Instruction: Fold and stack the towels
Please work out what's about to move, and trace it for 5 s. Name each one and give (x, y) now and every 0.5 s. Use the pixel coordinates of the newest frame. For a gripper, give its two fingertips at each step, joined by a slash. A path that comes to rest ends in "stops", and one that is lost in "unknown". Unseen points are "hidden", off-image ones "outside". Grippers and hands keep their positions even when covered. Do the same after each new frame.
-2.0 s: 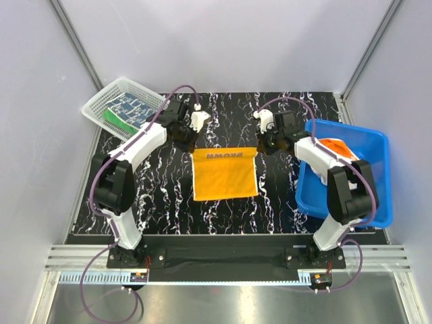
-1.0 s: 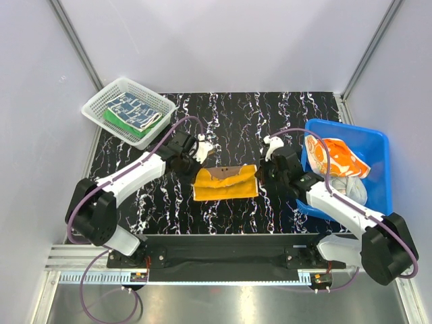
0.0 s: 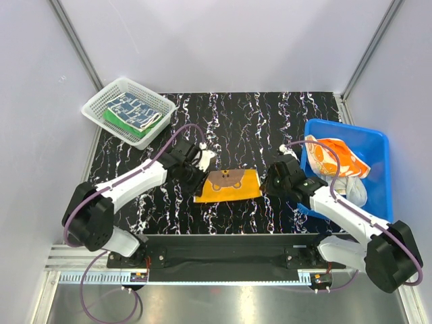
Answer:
yellow bear towel: (228, 186) (226, 185) (226, 185) (225, 183) (225, 182) (225, 182) (225, 182) (225, 183) (203, 169) (177, 147) (153, 121)
robot's left gripper: (197, 192)/(201, 195) (194, 191)/(200, 193) (196, 175)/(203, 176) (190, 174)/(197, 174) (186, 175)/(197, 176) (188, 185)/(199, 185) (193, 184)/(200, 183) (198, 184)/(198, 184) (184, 161)/(184, 161) (154, 129)/(154, 129) (127, 100)/(127, 100)
robot's right gripper: (261, 188)/(264, 189) (254, 191)/(256, 191) (249, 171)/(251, 172) (251, 175)/(253, 175) (253, 173)/(254, 174) (254, 174)/(257, 174) (253, 168)/(259, 168) (246, 162)/(266, 163) (249, 158)/(269, 159) (248, 151)/(269, 151) (248, 148)/(268, 147)

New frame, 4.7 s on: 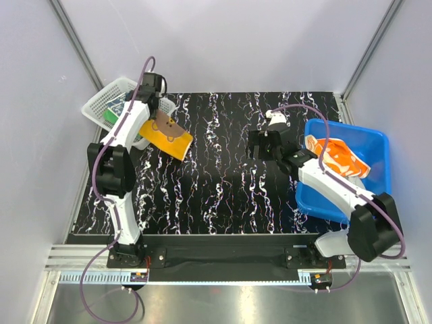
yellow bear towel: (165, 136) (145, 110) (138, 111) stops
orange fox towel: (335, 158) (335, 158) (335, 158) (335, 158) (334, 158) (306, 137) (276, 113) (233, 152) (225, 176) (225, 186) (225, 186)
robot's left gripper: (141, 117)/(141, 117) (118, 89)/(118, 89) (105, 93)/(123, 98) (173, 94)/(197, 100) (176, 141)/(197, 148) (165, 138)/(188, 144) (164, 136)/(187, 141) (154, 135)/(179, 139) (172, 157)/(193, 160) (191, 160)/(205, 160) (194, 169)/(194, 169)
robot's right gripper: (247, 150)/(268, 149) (244, 144)/(264, 142) (243, 144)/(263, 142) (289, 127)/(311, 134) (326, 151)/(344, 163) (333, 156)/(333, 156) (313, 75)/(313, 75) (241, 144)/(241, 144) (240, 166)/(248, 167) (231, 160)/(238, 160) (235, 166)/(244, 166)

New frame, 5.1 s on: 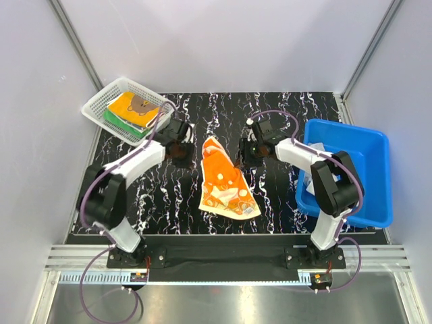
orange fox towel: (225, 186) (225, 186) (223, 188) (205, 194) (203, 194) (202, 191) (201, 193) (201, 193) (202, 194) stops
robot's left gripper: (193, 169)/(193, 169) (191, 185)/(204, 184) (205, 195)/(206, 195) (183, 201)/(183, 201) (181, 201)/(181, 201) (182, 187)/(182, 187) (178, 197)/(178, 197) (182, 196)/(182, 196) (176, 194)/(176, 194) (170, 191)/(181, 191) (199, 143)/(208, 145)
robot's right gripper: (236, 166)/(244, 166) (225, 173)/(231, 174) (226, 172)/(234, 173) (229, 171)/(236, 171) (214, 173)/(221, 173) (226, 144)/(226, 144) (212, 170)/(219, 169) (208, 171)/(208, 171) (228, 151)/(228, 151) (233, 170)/(240, 169) (250, 173)/(256, 174)

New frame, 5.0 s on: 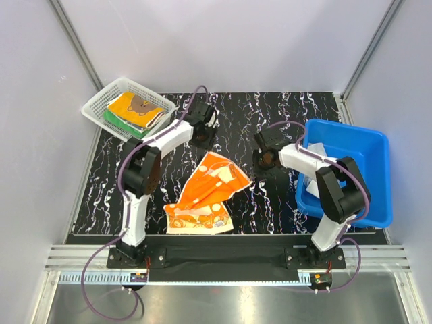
orange fox towel: (205, 196) (205, 195) (206, 191) (214, 172) (220, 160) (217, 171) (216, 179) stops
robot's left gripper: (200, 147)/(209, 149) (205, 150)/(211, 153) (209, 151)/(209, 151) (201, 120)/(201, 120) (201, 101)/(201, 101) (189, 131)/(189, 131) (190, 167)/(190, 167) (181, 191)/(187, 191) (182, 185)/(191, 184) (184, 196)/(190, 195) (186, 199)/(186, 199)
robot's right gripper: (252, 178)/(257, 179) (251, 183)/(256, 185) (248, 175)/(248, 175) (259, 124)/(259, 124) (258, 104)/(258, 104) (249, 145)/(249, 145) (246, 173)/(246, 173) (245, 194)/(248, 193) (242, 185)/(245, 184) (244, 191)/(247, 191) (247, 195)/(250, 195)

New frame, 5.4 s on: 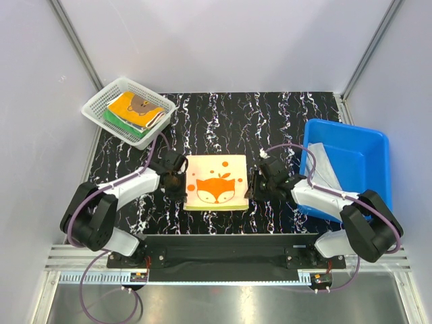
robot's left gripper: (183, 200)/(186, 200) (182, 200)/(188, 199) (185, 202)/(185, 202) (183, 203)/(183, 203) (181, 204)/(181, 204) (178, 178)/(186, 179) (176, 155)/(184, 157) (182, 153)/(188, 156) (182, 153)/(187, 156) (183, 154)/(188, 157) (189, 154)/(189, 154)
robot's right gripper: (246, 196)/(251, 197) (243, 202)/(247, 202) (242, 201)/(247, 202) (244, 201)/(244, 201) (244, 203)/(245, 203) (240, 193)/(247, 193) (237, 154)/(244, 152) (241, 156)/(245, 154) (239, 157)/(241, 156) (241, 157)/(241, 157) (243, 155)/(243, 155)

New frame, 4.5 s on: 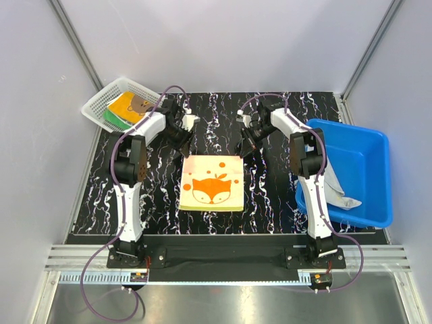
orange fox towel: (212, 183) (215, 177) (218, 171) (219, 173) (219, 178) (220, 181) (220, 183) stops
robot's left gripper: (183, 154)/(188, 157) (189, 153)/(189, 153) (189, 143)/(189, 143) (190, 153)/(190, 153) (189, 166)/(189, 166) (190, 179)/(190, 179) (190, 192)/(190, 192) (192, 185)/(195, 187) (183, 187)/(186, 187) (186, 178)/(192, 178) (191, 194)/(195, 194)
robot's right gripper: (241, 157)/(241, 157) (243, 154)/(243, 154) (246, 139)/(246, 139) (250, 152)/(250, 152) (251, 160)/(251, 160) (251, 173)/(251, 173) (251, 181)/(251, 181) (250, 180)/(254, 179) (245, 193)/(248, 192) (239, 177)/(242, 177) (239, 181)/(242, 181)

